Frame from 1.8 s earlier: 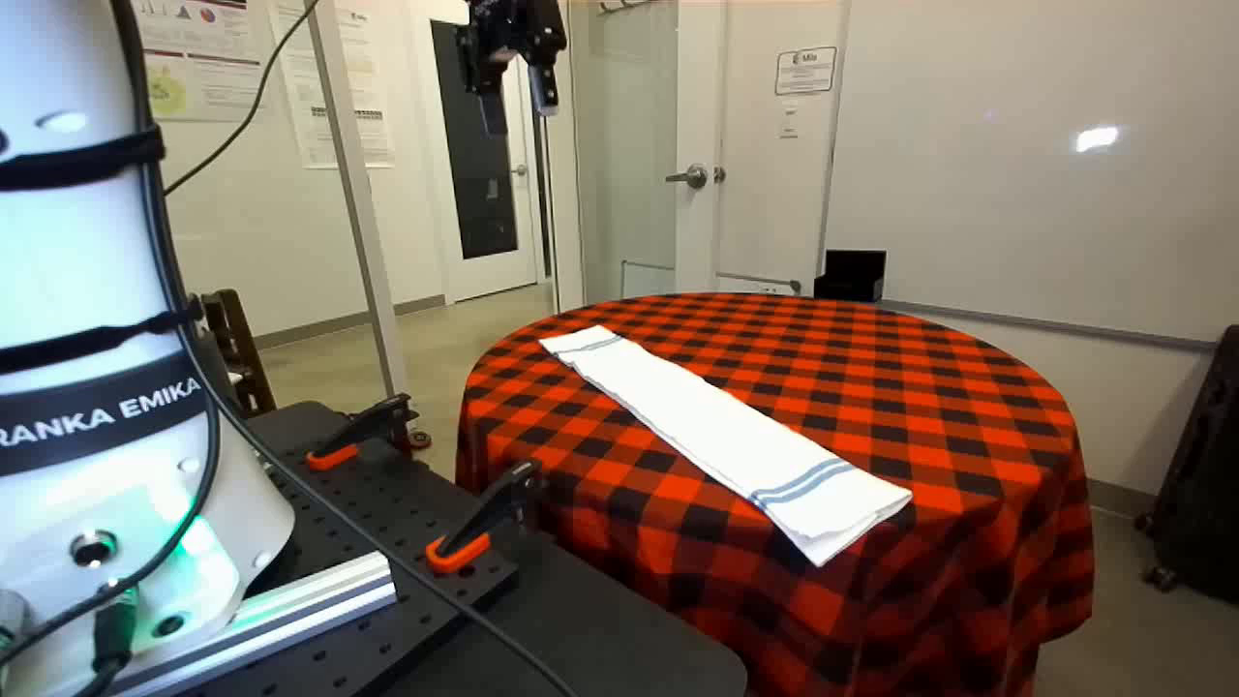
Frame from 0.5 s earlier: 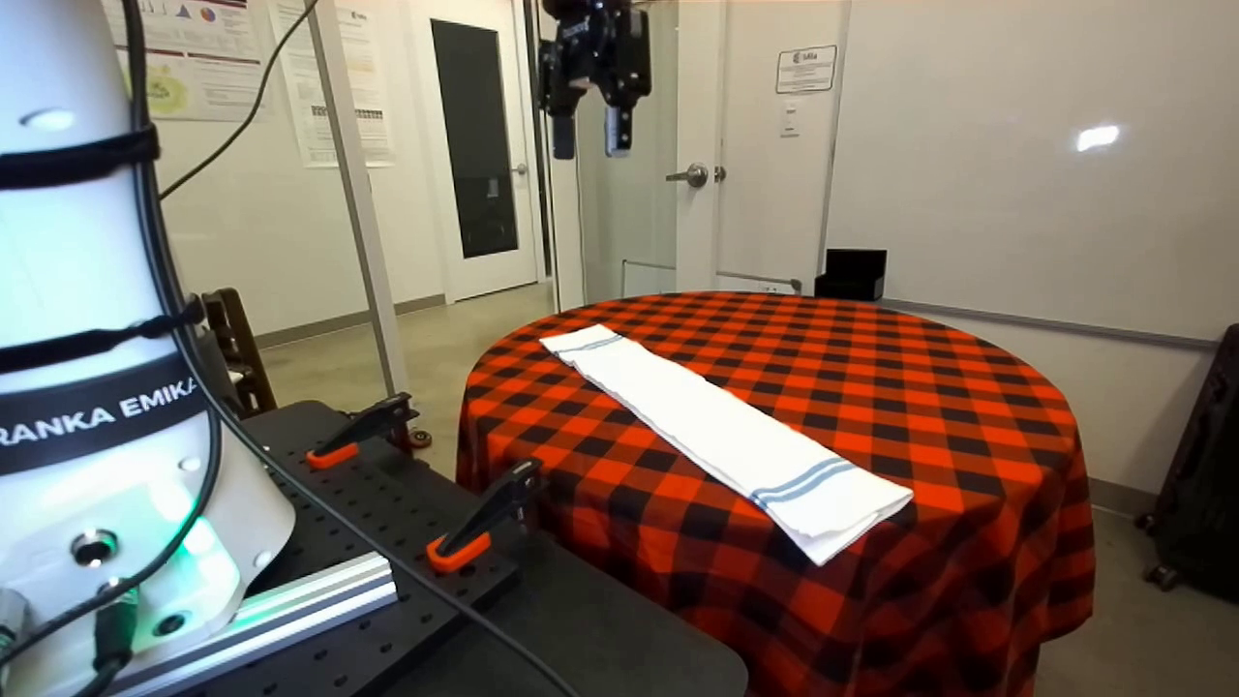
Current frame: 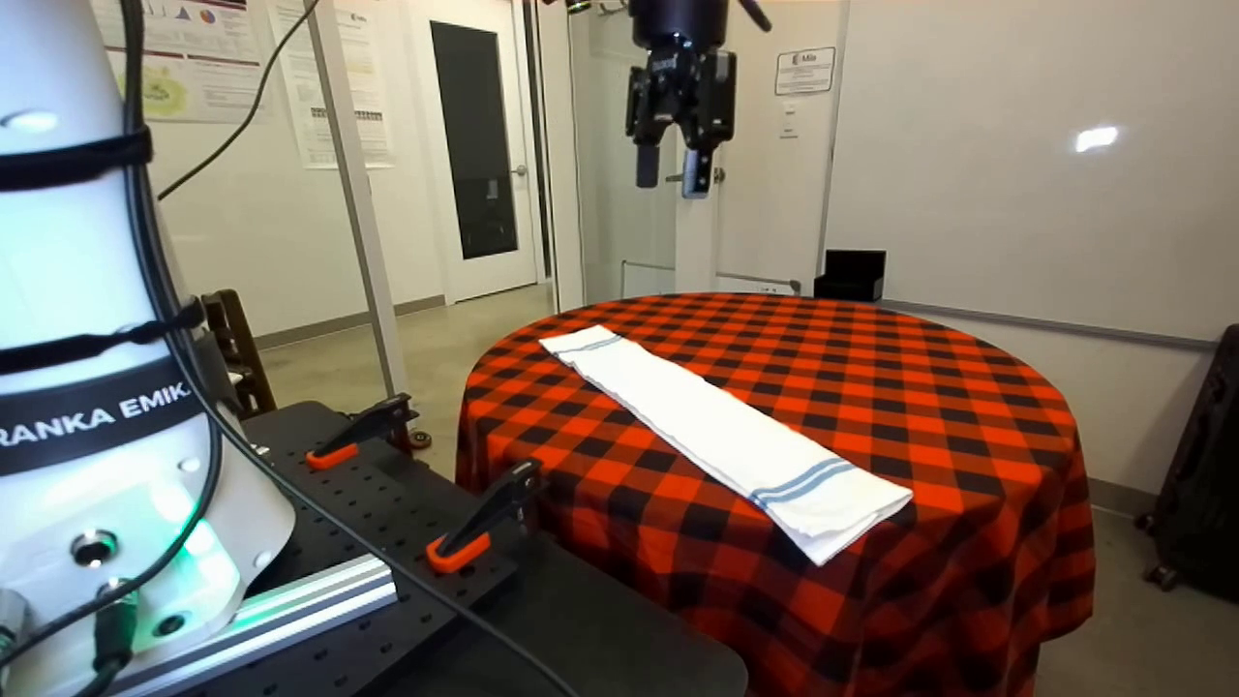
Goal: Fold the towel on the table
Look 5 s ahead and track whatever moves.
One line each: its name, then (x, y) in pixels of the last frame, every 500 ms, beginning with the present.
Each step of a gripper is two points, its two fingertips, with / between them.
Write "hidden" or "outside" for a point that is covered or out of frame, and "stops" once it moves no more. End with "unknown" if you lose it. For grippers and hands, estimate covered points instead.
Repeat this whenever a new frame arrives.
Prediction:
gripper: (701, 201)/(654, 192) (790, 272)/(740, 250) (825, 327)/(768, 294) (827, 362)/(772, 322) (826, 361)/(772, 322) (817, 368)/(772, 326) (885, 416)/(841, 368) (930, 506)/(878, 446) (939, 533)/(879, 468) (919, 544)/(855, 479) (906, 550)/(838, 486)

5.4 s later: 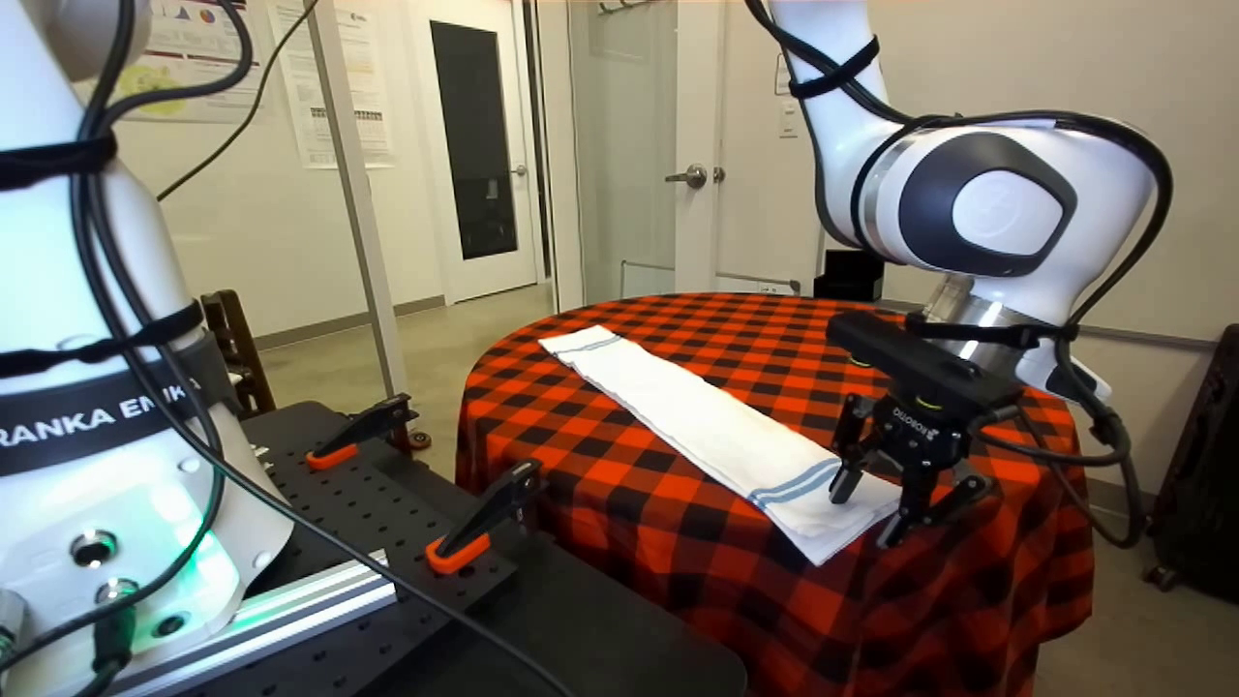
white towel with blue stripes: (732, 441) (734, 443) (741, 442) (757, 450) (765, 455) (765, 455) (765, 455) (765, 455) (765, 455) (794, 455) (890, 442)
gripper: (887, 545)/(840, 504) (867, 526)/(861, 521) (871, 520)/(867, 517) (912, 513)/(904, 506) (923, 508)/(922, 507) (940, 522)/(908, 497) (960, 552)/(885, 492) (928, 553)/(889, 519) (901, 532)/(899, 529) (947, 500)/(944, 497) (1073, 424)/(1069, 422)

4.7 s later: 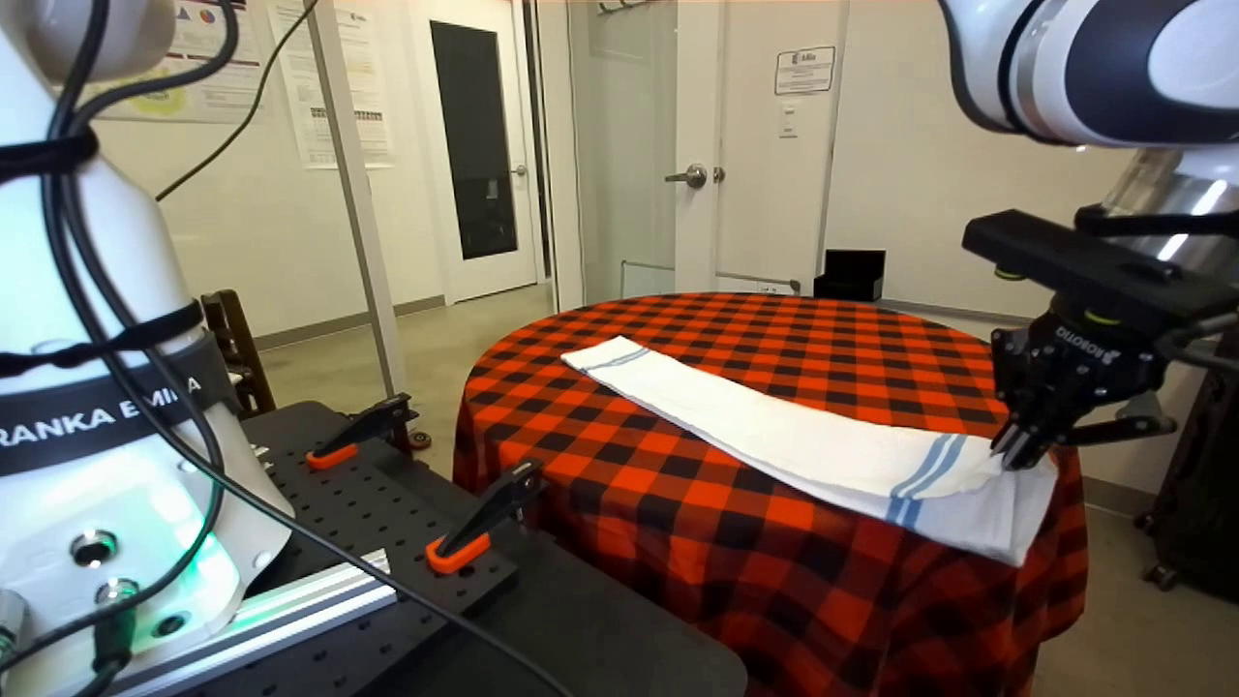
white towel with blue stripes: (842, 461) (933, 425) (1045, 374) (1033, 383) (1000, 350) (923, 364) (862, 344) (801, 325) (761, 321) (742, 322) (720, 327)
gripper: (1008, 468)/(1005, 466) (1118, 371)/(1113, 369) outside outside (1014, 171)/(1010, 171) (932, 157)/(929, 158) (852, 74)/(849, 74) (773, 98)/(771, 98) (720, 166)/(717, 166) (678, 166)/(676, 166) (650, 177)/(648, 177)

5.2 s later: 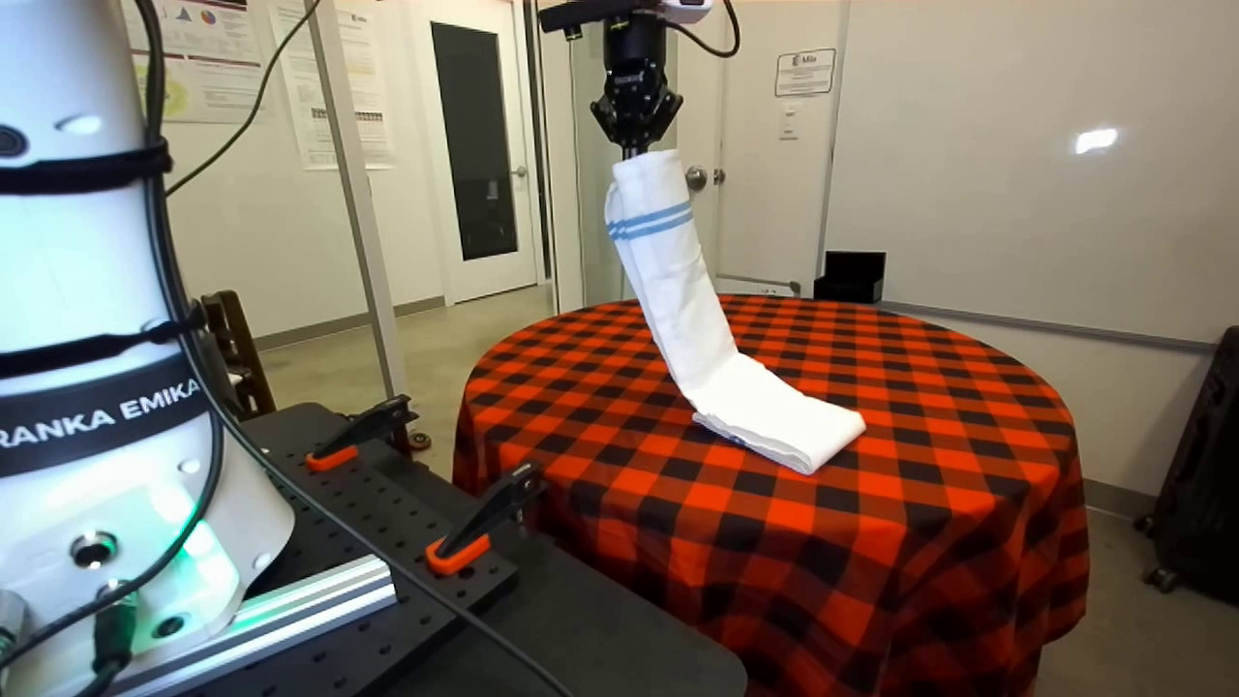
white towel with blue stripes: (710, 331) (712, 342) (748, 375) (791, 373) (821, 376) (839, 387) (839, 406) (835, 407) (809, 403) (787, 406) (779, 412)
gripper: (639, 179)/(637, 179) (654, 194)/(652, 194) (746, 259)/(743, 259) (830, 262)/(828, 263) (896, 257)/(893, 258) (934, 306)/(931, 306) (923, 349)/(921, 349) (890, 354)/(887, 354) (826, 350)/(824, 350) (771, 359)/(769, 360) (723, 375)/(721, 375)

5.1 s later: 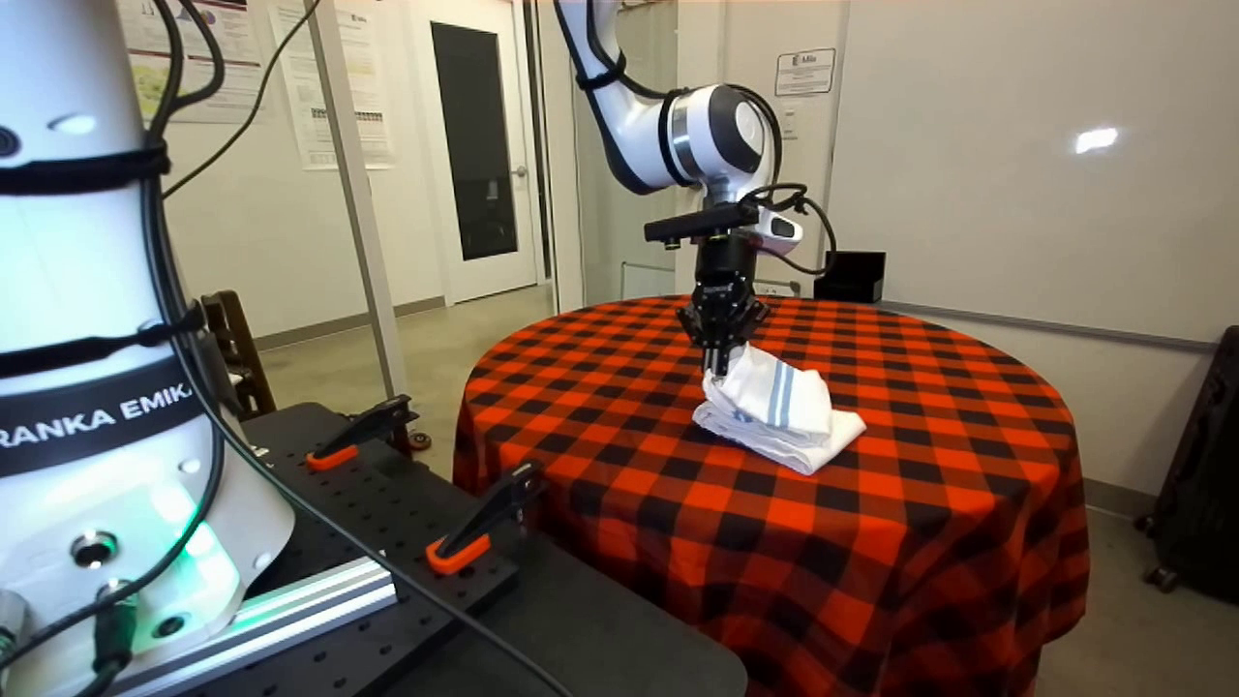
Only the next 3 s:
gripper: (719, 378)/(717, 378) (724, 389)/(686, 391) (732, 331)/(668, 331) (782, 269)/(712, 265) (834, 274)/(756, 255) (855, 263)/(760, 240) (850, 262)/(755, 239)

